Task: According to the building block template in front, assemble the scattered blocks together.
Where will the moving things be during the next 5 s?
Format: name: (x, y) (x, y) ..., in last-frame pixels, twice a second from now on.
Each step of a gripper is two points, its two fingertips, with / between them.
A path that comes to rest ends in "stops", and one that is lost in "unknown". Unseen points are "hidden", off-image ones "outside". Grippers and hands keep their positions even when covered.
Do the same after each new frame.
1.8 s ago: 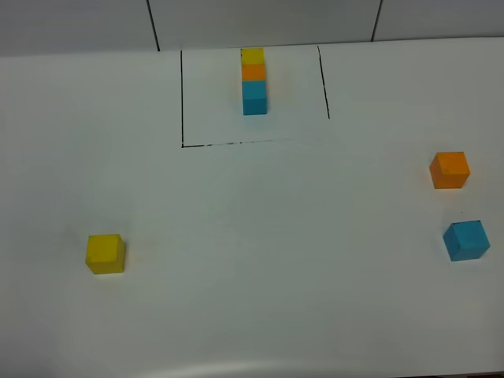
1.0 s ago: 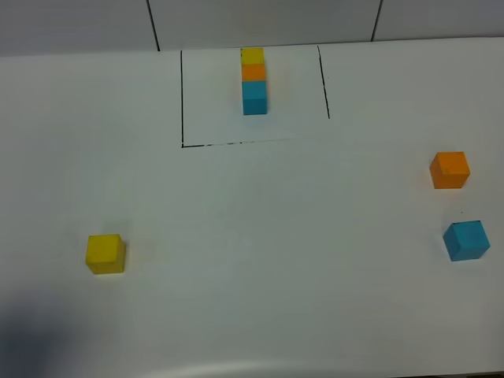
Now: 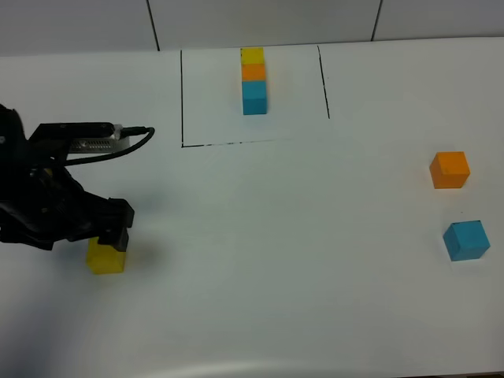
yellow cube: (106, 254) (106, 254) (106, 254) (107, 245) (157, 210) (220, 176) hidden hidden (286, 194) hidden hidden
left gripper: (47, 249)/(122, 250) (46, 247)/(120, 248) (68, 261)/(128, 261) (85, 255)/(127, 258) (142, 213)/(169, 223) (230, 172)/(240, 185) (276, 169)/(278, 186) (279, 183)/(280, 202) (281, 193)/(282, 213) (282, 184)/(283, 216) (286, 170)/(288, 210)

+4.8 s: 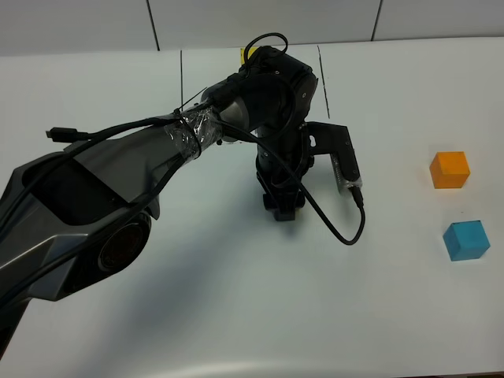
left gripper: (282, 178)/(283, 219) (289, 162)/(293, 200) (229, 91)/(260, 126) (64, 101)/(127, 129) outside outside outside outside outside outside outside

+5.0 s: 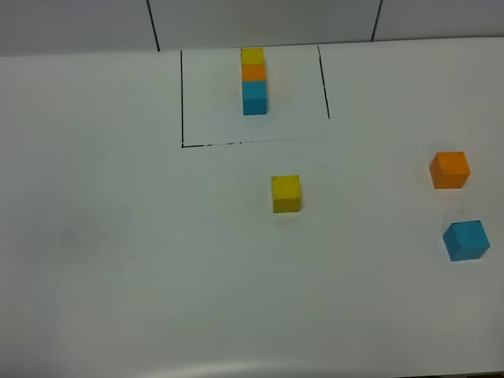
orange cube: (450, 170) (450, 170) (450, 170) (450, 170) (450, 170) (450, 170) (450, 170) (449, 170) (441, 171) (426, 176) (345, 186)
right gripper: outside outside outside outside outside (440, 187)/(492, 173) (409, 177)/(475, 168) (419, 180)/(474, 173) (429, 177)/(459, 169) (417, 184)/(439, 168) (349, 198)/(350, 178)

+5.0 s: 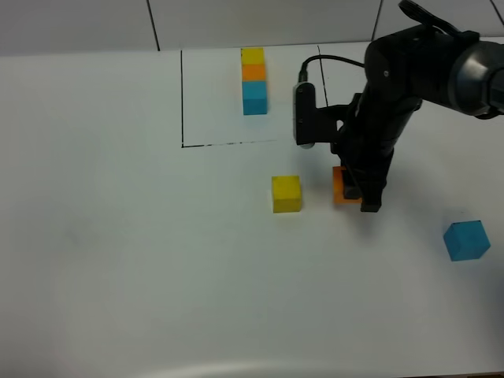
orange cube: (347, 185) (320, 192) (318, 192) stops
blue cube: (466, 240) (466, 240) (466, 240) (466, 240) (466, 240) (466, 240) (466, 240) (466, 240) (466, 240) (466, 240) (452, 231)
right gripper: (351, 198)/(352, 178) (323, 203)/(322, 184) (321, 204)/(320, 184) (317, 205)/(317, 185) (317, 205)/(317, 185) (320, 210)/(318, 173) (334, 194)/(330, 155) (388, 214)/(398, 179) (443, 234)/(466, 204) (452, 245)/(480, 222) (444, 246)/(462, 225)

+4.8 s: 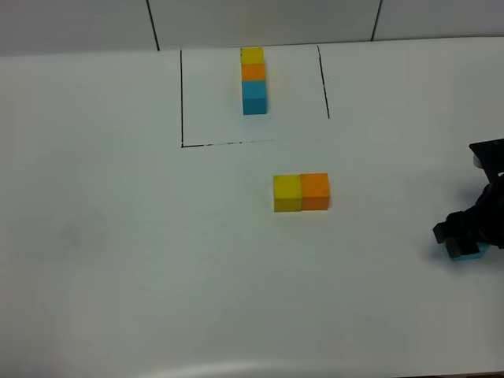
blue cube: (466, 240) (422, 210) (390, 193) (369, 188) (356, 188) (347, 190) (340, 191) stops
right gripper: (454, 257)/(476, 235) (422, 224)/(432, 204) (397, 207)/(400, 188) (378, 202)/(378, 182) (366, 201)/(365, 182) (356, 203)/(355, 184) (349, 205)/(347, 185) (349, 216)/(346, 181) (349, 218)/(346, 173) (374, 219)/(383, 179) (400, 221)/(423, 186)

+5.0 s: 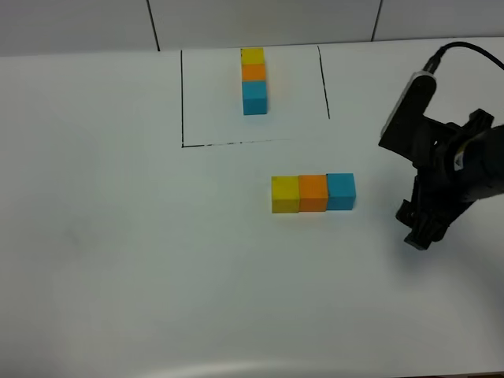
yellow cube: (285, 195) (285, 195) (285, 195) (285, 195) (285, 195) hidden hidden hidden hidden hidden (283, 178)
orange cube: (313, 193) (313, 193) (313, 193) (313, 193) (313, 195) (302, 193) (286, 189) (283, 191) (286, 196) (287, 200) (287, 200)
blue cube: (341, 192) (341, 192) (341, 192) (341, 192) (341, 194) (323, 201) (297, 210) (287, 216) (288, 221) (292, 224) (292, 224)
right gripper: (402, 221)/(426, 187) (377, 204)/(392, 169) (351, 186)/(357, 151) (322, 206)/(324, 165) (312, 214)/(312, 184) (296, 205)/(307, 187) (272, 196)/(300, 185) (267, 195)/(300, 192) (270, 199)/(303, 198) (256, 204)/(319, 200) (288, 167)/(360, 161)

